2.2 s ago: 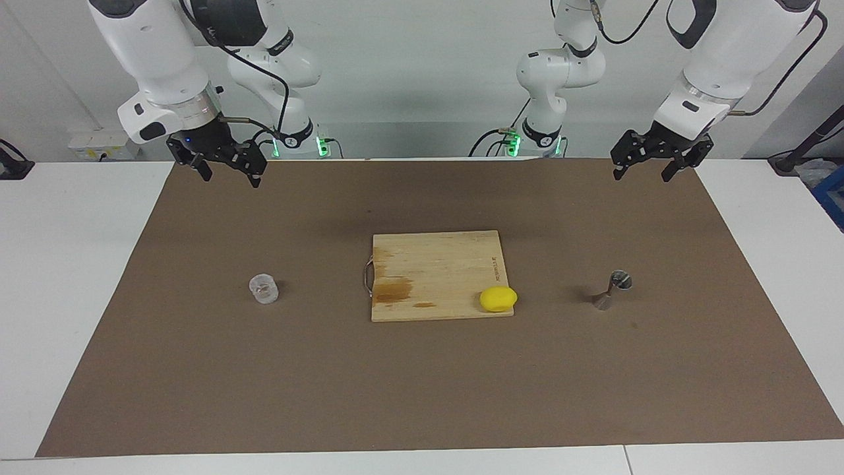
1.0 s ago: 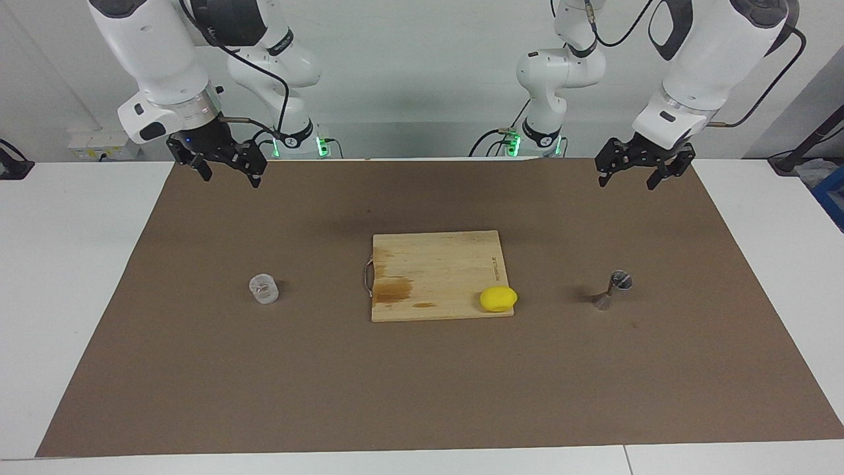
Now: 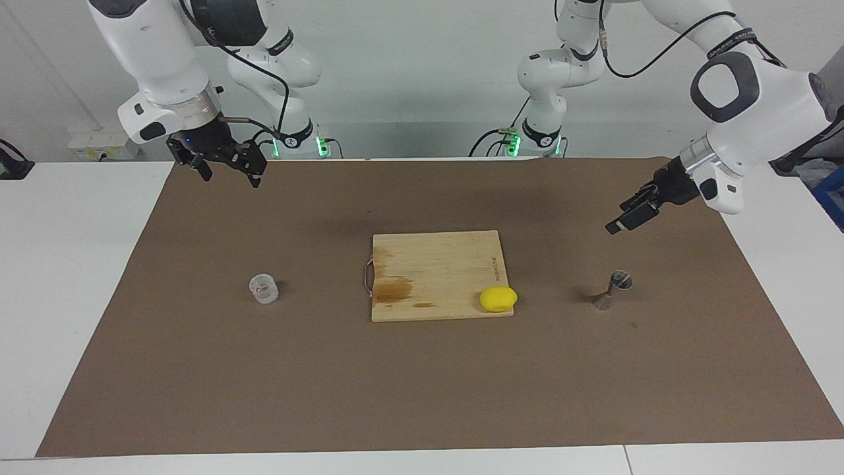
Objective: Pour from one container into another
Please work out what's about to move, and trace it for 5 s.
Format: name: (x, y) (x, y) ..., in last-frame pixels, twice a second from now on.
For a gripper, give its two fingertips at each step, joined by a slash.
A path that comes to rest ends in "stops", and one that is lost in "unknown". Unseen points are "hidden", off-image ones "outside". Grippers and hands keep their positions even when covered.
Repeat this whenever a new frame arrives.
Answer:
robot's left gripper: (612, 229)/(624, 210) (643, 270)/(623, 241) (671, 281)/(637, 251) (652, 280)/(621, 251) (643, 281)/(613, 253) (636, 287)/(609, 260) (633, 290)/(608, 266) (633, 291)/(609, 270) (633, 292)/(611, 273) stops

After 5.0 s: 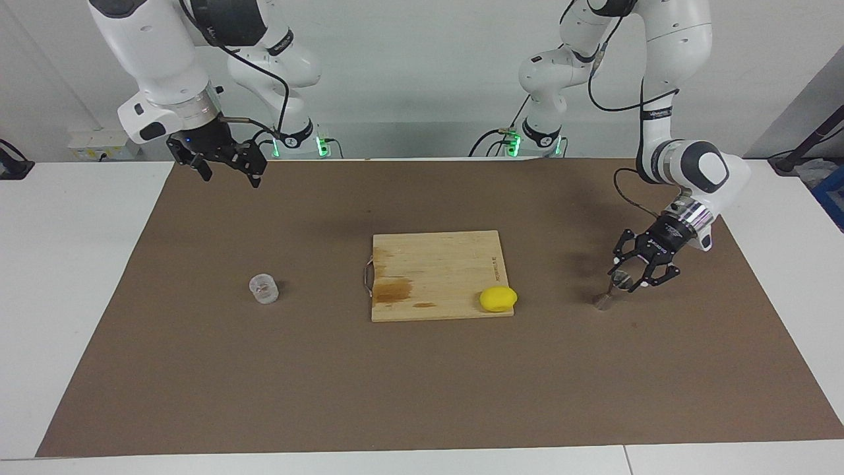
metal jigger: (612, 290) (607, 292) (577, 288) (498, 281) (419, 268) (407, 274) (405, 281) stops
robot's left gripper: (632, 292)/(613, 276) (631, 292)/(613, 277) (602, 288)/(586, 270) (507, 284)/(493, 264) (428, 270)/(416, 252) (413, 276)/(401, 258) (412, 285)/(400, 267) (410, 286)/(399, 268) (408, 285)/(397, 268) (421, 292)/(399, 260) (438, 281)/(416, 248)
robot's right gripper: (210, 177)/(255, 183) (210, 177)/(255, 183) (210, 177)/(255, 183) (210, 177)/(255, 183) (210, 177)/(255, 183) (210, 177)/(255, 183) (208, 178)/(252, 184) (207, 187)/(247, 198) (205, 211)/(229, 229) (232, 253)/(242, 281) (237, 268)/(242, 298)

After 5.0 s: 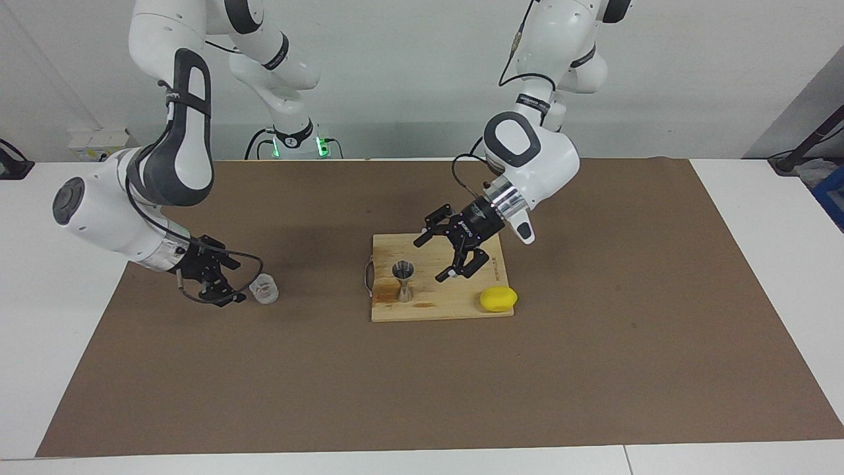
small clear cup: (264, 288) (264, 288) (264, 288) (264, 288) (265, 286) (271, 281) (324, 275) (351, 270) (372, 263) (378, 269) (376, 272)
robot's left gripper: (440, 280)/(418, 248) (504, 287)/(486, 260) (554, 284)/(556, 258) (604, 269)/(621, 249) (608, 231)/(645, 224) (619, 189)/(662, 184) (625, 183)/(667, 180) (628, 168)/(672, 165) (628, 168)/(671, 166) (629, 170)/(672, 168) (629, 175)/(672, 174)
robot's right gripper: (237, 268)/(242, 298) (240, 276)/(244, 306) (252, 279)/(256, 309) (265, 277)/(268, 306) (271, 282)/(272, 300) (275, 279)/(277, 296) (329, 272)/(329, 291) (353, 269)/(354, 288) (370, 264)/(375, 282) (377, 266)/(384, 282) (371, 270)/(381, 286)

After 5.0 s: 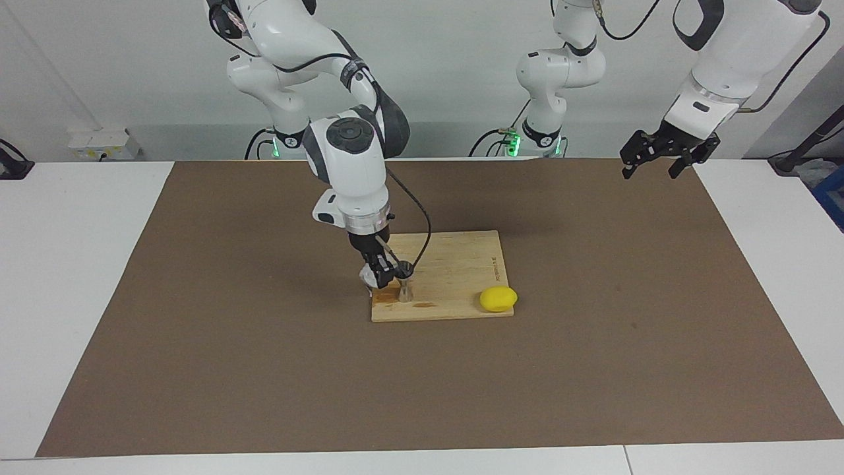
small clear cup: (376, 272) (377, 273) (379, 272) (380, 272) (380, 272) (380, 271) (382, 269) (379, 270) (363, 277) (322, 284) (291, 290)
robot's right gripper: (372, 270)/(382, 285) (373, 273)/(384, 287) (374, 273)/(387, 287) (372, 274)/(386, 287) (371, 275)/(386, 287) (374, 273)/(389, 286) (373, 274)/(387, 286) (379, 270)/(391, 284) (365, 274)/(371, 291) (324, 283)/(323, 303) (295, 288)/(292, 307)

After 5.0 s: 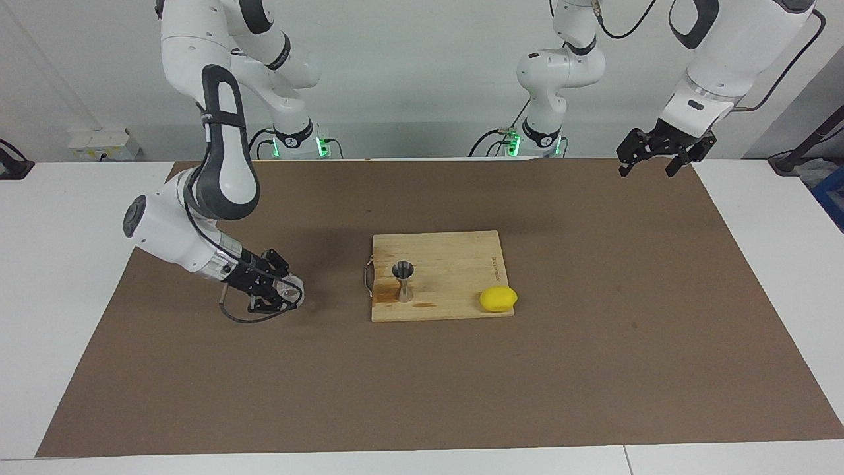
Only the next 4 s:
robot's right gripper: (297, 288)/(294, 307) (292, 287)/(290, 304) (292, 283)/(289, 308) (277, 274)/(273, 305) (273, 256)/(285, 281) (270, 256)/(305, 266) (245, 220)/(287, 227) (221, 194)/(267, 199) (220, 184)/(267, 187)

